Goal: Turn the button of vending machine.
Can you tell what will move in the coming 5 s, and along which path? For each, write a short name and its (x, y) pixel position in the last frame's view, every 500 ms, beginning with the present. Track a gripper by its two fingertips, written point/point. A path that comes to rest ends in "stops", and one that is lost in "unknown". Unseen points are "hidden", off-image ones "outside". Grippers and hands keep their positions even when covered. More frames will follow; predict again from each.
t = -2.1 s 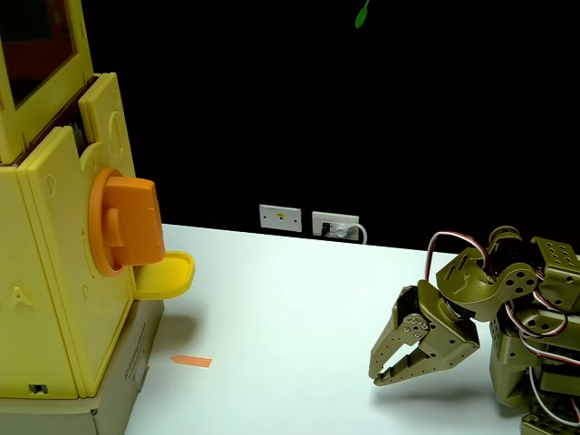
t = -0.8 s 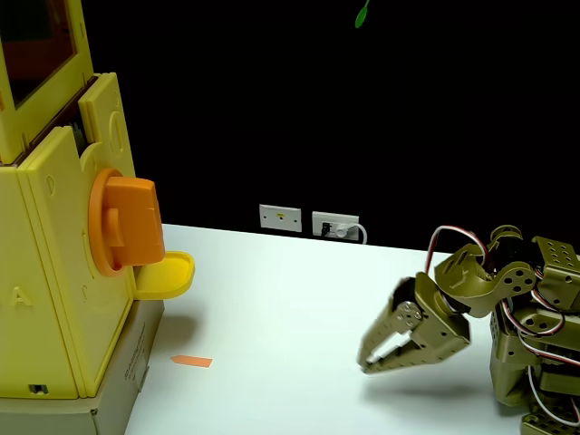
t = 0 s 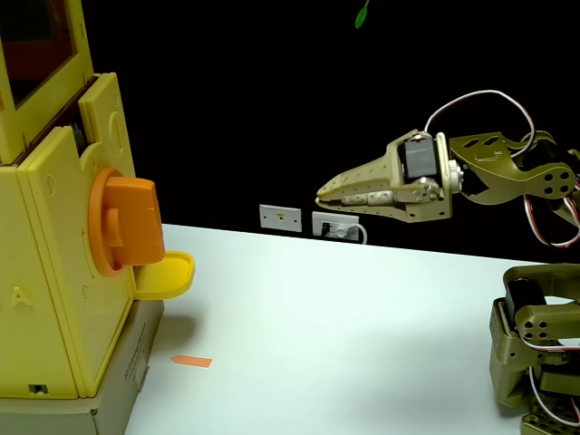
gripper: (310, 203)/(310, 203) (288, 213)/(288, 213) (262, 222)/(262, 222) (219, 235)/(208, 252) (181, 215)/(161, 238) (158, 221)/(137, 243) (144, 199)/(127, 214) (138, 207)/(126, 219) (138, 209)/(133, 214) (138, 222)/(134, 220) (136, 236)/(136, 224)

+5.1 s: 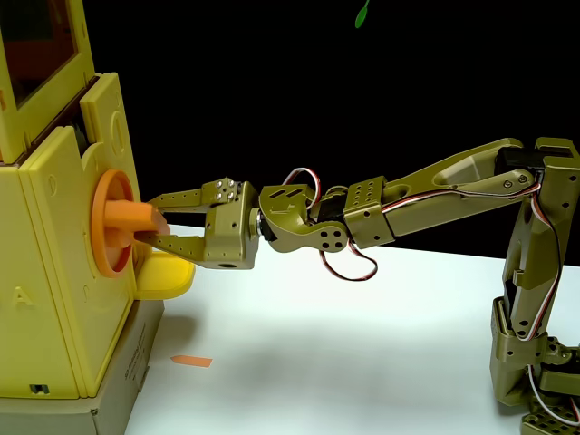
gripper: (137, 236)/(138, 225) (135, 227)/(140, 221) (137, 233)/(144, 224) (197, 228)/(204, 194) (253, 246)/(237, 231) (207, 206)/(181, 230) (160, 203)/(132, 224) (143, 201)/(124, 216) (140, 207)/(129, 218) (139, 211)/(135, 216) (139, 213)/(135, 214)

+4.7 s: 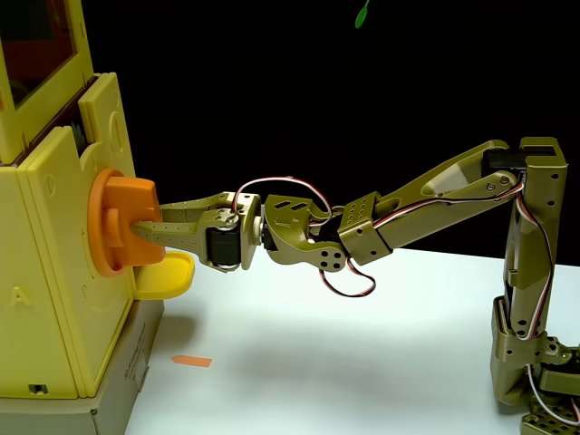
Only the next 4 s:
gripper: (139, 211)/(134, 216) (141, 218)/(138, 213) (145, 224)/(149, 214) (153, 228)/(157, 223) (153, 233)/(158, 227) (173, 229)/(180, 218) (261, 212)/(261, 211) (301, 258)/(301, 258) (333, 337)/(333, 337)

